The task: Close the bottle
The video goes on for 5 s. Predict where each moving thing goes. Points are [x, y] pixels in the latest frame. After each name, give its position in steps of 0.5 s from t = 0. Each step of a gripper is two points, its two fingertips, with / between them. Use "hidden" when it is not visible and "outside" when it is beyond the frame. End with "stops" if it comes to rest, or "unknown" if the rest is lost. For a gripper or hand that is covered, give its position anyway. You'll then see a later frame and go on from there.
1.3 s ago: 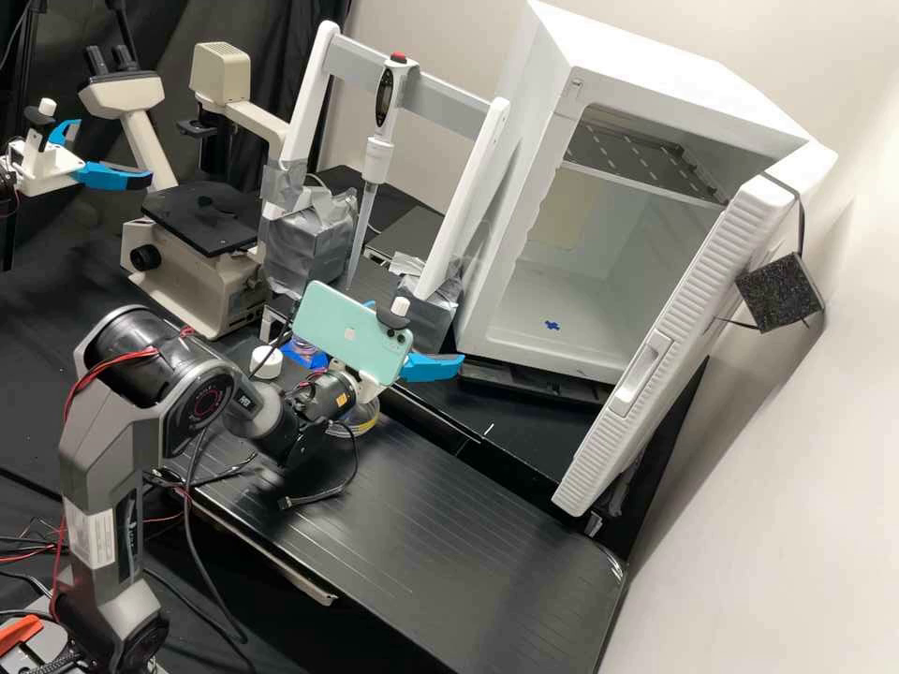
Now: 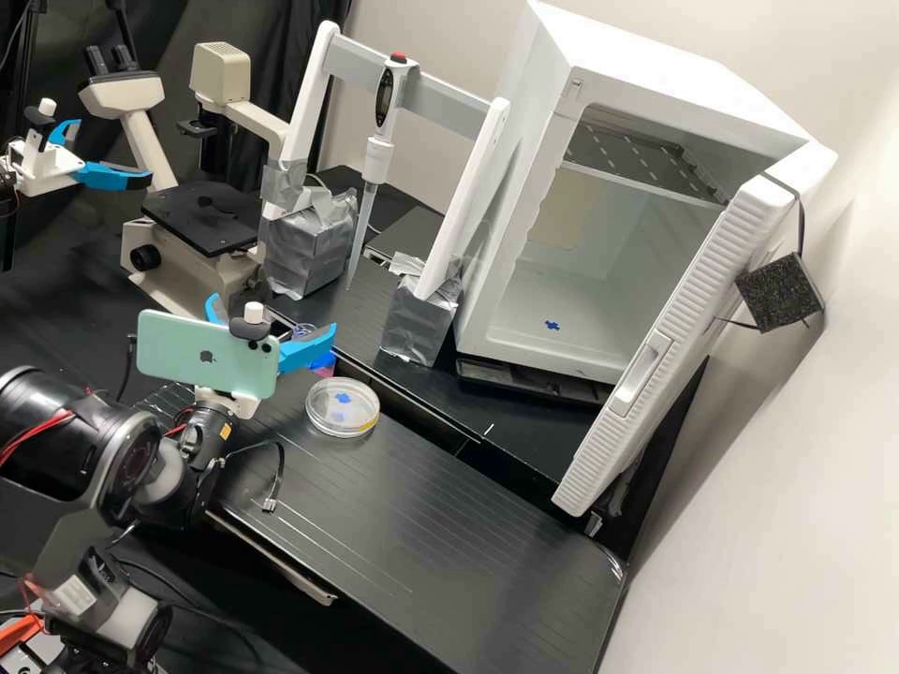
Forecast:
white bottle cap: hidden hidden hidden hidden hidden hidden [277, 351] [284, 334] [296, 317] [306, 315] [313, 313]
robot's right gripper: [338, 331]/[216, 299] [332, 353]/[215, 325] [301, 343]/[279, 337] [306, 341]/[285, 334] [298, 344]/[276, 337] [297, 343]/[275, 337] [297, 342]/[275, 336] [306, 338]/[284, 331] [320, 293]/[297, 286] [335, 301]/[315, 294] [332, 306]/[312, 299]

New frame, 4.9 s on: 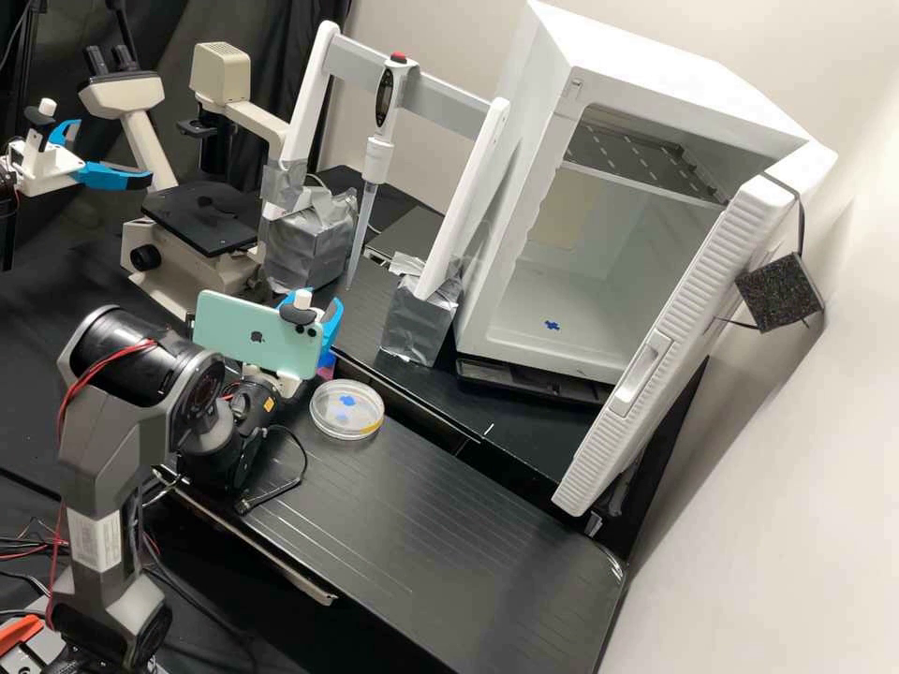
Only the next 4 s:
robot's right gripper: [333, 305]/[312, 298] [331, 305]/[310, 298] [329, 308]/[308, 301] [329, 310]/[309, 304] [370, 330]/[260, 296] [376, 325]/[263, 288] [393, 327]/[283, 286] [412, 348]/[308, 301] [409, 350]/[306, 304]

